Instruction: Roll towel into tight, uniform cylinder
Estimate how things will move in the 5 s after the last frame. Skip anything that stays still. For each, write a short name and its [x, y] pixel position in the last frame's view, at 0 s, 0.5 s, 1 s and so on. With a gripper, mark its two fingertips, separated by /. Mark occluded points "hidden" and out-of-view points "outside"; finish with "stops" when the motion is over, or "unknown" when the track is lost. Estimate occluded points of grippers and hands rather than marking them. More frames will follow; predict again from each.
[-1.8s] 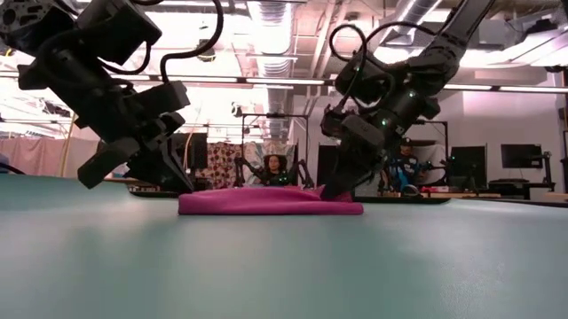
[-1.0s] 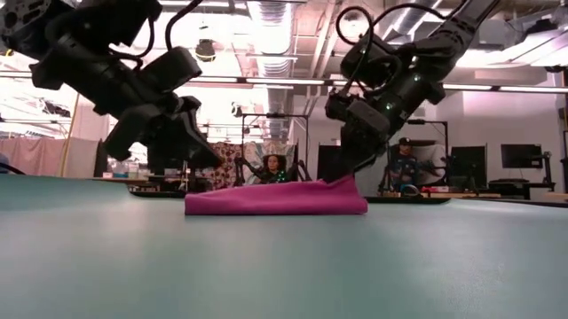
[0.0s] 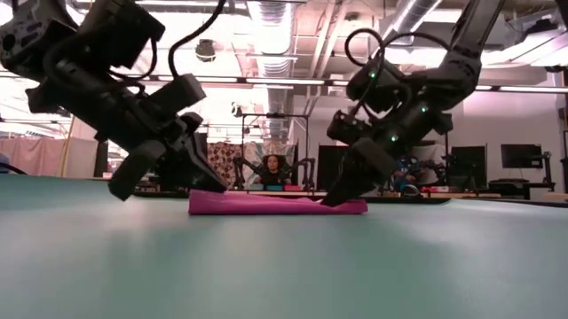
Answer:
magenta towel: [277, 204] [270, 204] [264, 207] [264, 207] [264, 207] [268, 207] [272, 206] [272, 206] [272, 203] stops
robot's left gripper: [225, 185]/[225, 185] [213, 192]/[213, 192] [197, 203]/[197, 203] [196, 205]/[196, 205] [195, 205]/[195, 205] [198, 208]/[198, 208] [198, 210]/[198, 210] [198, 211]/[198, 211] [199, 208]/[199, 208] [227, 154]/[227, 154] [230, 202]/[230, 202]
robot's right gripper: [313, 213]/[313, 213] [314, 223]/[316, 222] [300, 195]/[303, 196] [321, 143]/[315, 140] [323, 205]/[315, 189] [344, 237]/[335, 217] [363, 251]/[359, 236] [352, 235]/[349, 220] [349, 226]/[349, 222] stops

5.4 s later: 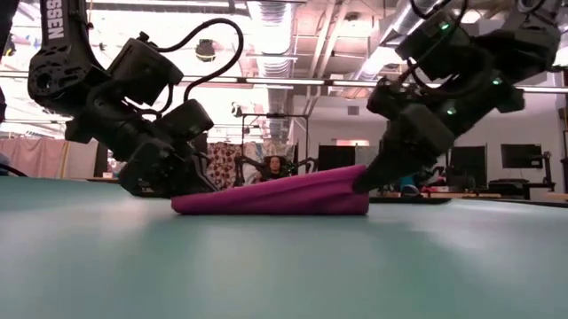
magenta towel: [275, 194] [269, 192] [268, 188] [280, 190] [287, 191] [287, 191] [287, 191] [284, 191] [284, 192] [293, 192] [303, 192]
robot's left gripper: [221, 215]/[221, 215] [219, 192]/[219, 192] [227, 160]/[227, 160] [225, 200]/[225, 200] [222, 201]/[222, 201] [221, 198]/[221, 198] [253, 153]/[253, 153] [280, 199]/[280, 199] [265, 235]/[265, 235] [261, 244]/[261, 244] [280, 232]/[280, 232]
robot's right gripper: [346, 194]/[346, 194] [343, 192]/[343, 193] [334, 182]/[335, 184] [338, 182]/[339, 183] [340, 184]/[341, 185] [334, 178]/[336, 180] [339, 182]/[340, 183] [341, 181]/[342, 182] [347, 184]/[348, 186] [346, 186]/[347, 187] [369, 189]/[370, 191]

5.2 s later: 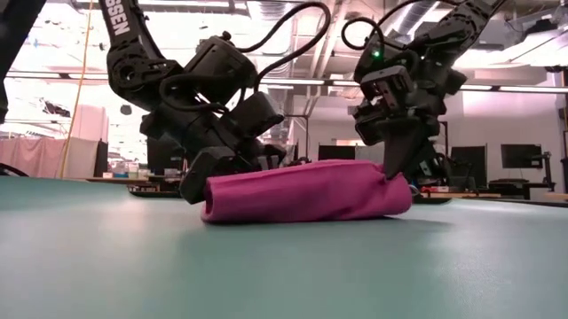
robot's left gripper: [285, 230]/[285, 230] [288, 227]/[288, 227] [280, 186]/[280, 186] [209, 125]/[206, 127] [211, 185]/[179, 213] [220, 196]/[195, 228] [204, 225]/[191, 240] [199, 192]/[199, 192] [226, 171]/[226, 171] [228, 177]/[228, 177] [231, 182]/[231, 182]
robot's right gripper: [376, 185]/[377, 187] [381, 199]/[382, 202] [376, 202]/[377, 205] [373, 204]/[374, 207] [375, 207]/[376, 210] [379, 211]/[380, 214] [377, 213]/[378, 215] [377, 210]/[378, 213] [383, 182]/[383, 185] [390, 206]/[390, 208] [378, 210]/[381, 217]

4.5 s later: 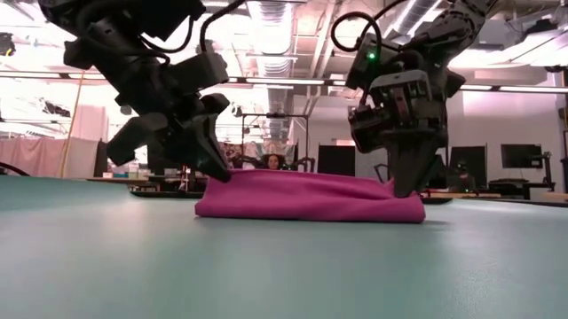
magenta towel: [309, 197] [304, 199] [298, 200] [295, 197] [294, 198] [294, 198] [293, 198] [283, 192] [280, 198] [281, 202] [282, 202]
robot's left gripper: [228, 177]/[228, 177] [231, 182]/[231, 182] [221, 194]/[221, 194] [224, 191]/[224, 191] [223, 193]/[223, 193] [222, 194]/[222, 194] [225, 192]/[225, 192] [226, 172]/[226, 172] [214, 176]/[214, 176] [212, 177]/[208, 184] [229, 154]/[229, 154]
robot's right gripper: [390, 206]/[390, 208] [378, 210]/[381, 217] [371, 197]/[374, 206] [369, 198]/[370, 206] [376, 191]/[377, 204] [337, 141]/[337, 146] [326, 183]/[326, 183] [329, 226]/[329, 226] [331, 229]/[331, 229] stops

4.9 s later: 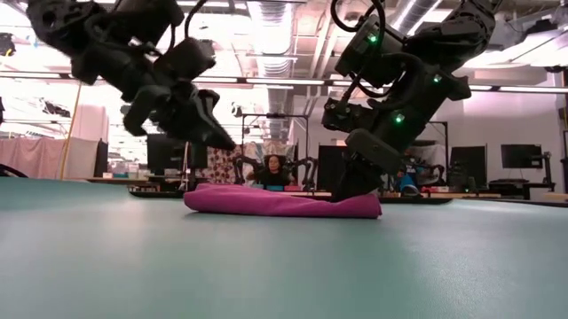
robot's left gripper: [233, 146]/[233, 146] [227, 190]/[227, 190] [225, 211]/[225, 211] [218, 218]/[218, 218] [218, 219]/[218, 219] [217, 220]/[217, 220] [219, 218]/[219, 218] [230, 160]/[230, 160] [203, 170]/[194, 176] [220, 191]/[199, 215] [213, 214]/[201, 229]
robot's right gripper: [332, 231]/[332, 231] [332, 231]/[332, 231] [329, 188]/[329, 188] [339, 189]/[337, 185] [345, 217]/[342, 199] [353, 224]/[350, 203] [360, 244]/[362, 230] [366, 245]/[366, 242] stops

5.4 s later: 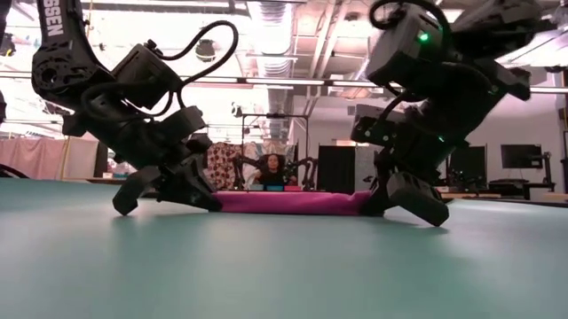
magenta towel: [289, 202] [295, 194] [301, 186] [301, 188] [303, 190] [305, 193] [298, 193] [287, 195] stops
robot's left gripper: [207, 224]/[206, 224] [216, 175]/[216, 175] [209, 170]/[209, 170] [220, 163]/[220, 163] [229, 198]/[229, 198] [236, 183]/[236, 183] [235, 184]/[235, 184] [227, 189]/[227, 189] [220, 195]/[220, 195] [222, 141]/[221, 139] [268, 170]/[268, 170]
robot's right gripper: [359, 240]/[359, 236] [358, 233]/[357, 230] [369, 189]/[367, 189] [371, 197]/[370, 198] [365, 199]/[364, 200] [365, 200]/[365, 201] [349, 202]/[349, 203] [331, 210]/[332, 211] stops

